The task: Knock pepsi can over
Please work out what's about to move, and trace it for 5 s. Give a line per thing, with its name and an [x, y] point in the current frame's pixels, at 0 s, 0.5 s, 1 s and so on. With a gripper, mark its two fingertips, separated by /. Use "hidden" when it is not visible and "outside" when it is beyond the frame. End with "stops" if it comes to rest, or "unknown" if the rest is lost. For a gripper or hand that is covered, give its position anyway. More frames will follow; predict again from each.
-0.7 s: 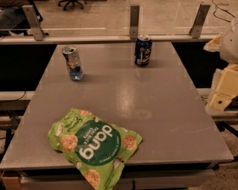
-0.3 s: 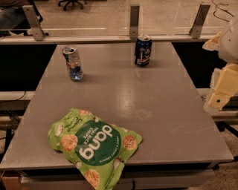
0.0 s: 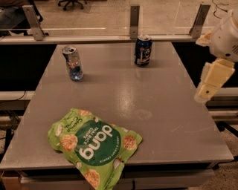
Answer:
blue Pepsi can: [143, 51] [143, 51] [143, 51] [143, 51] [143, 51] [140, 52] [129, 56] [115, 65] [107, 71] stops
robot gripper: [199, 99]/[197, 42] [180, 86]/[185, 39] [165, 76]/[174, 37] [154, 69]/[164, 36] [144, 66]/[152, 38] [135, 68]/[141, 41] [130, 71]/[132, 43] [128, 72]/[125, 43] [131, 72]/[127, 42] [140, 69]/[137, 38] [160, 62]/[161, 27]

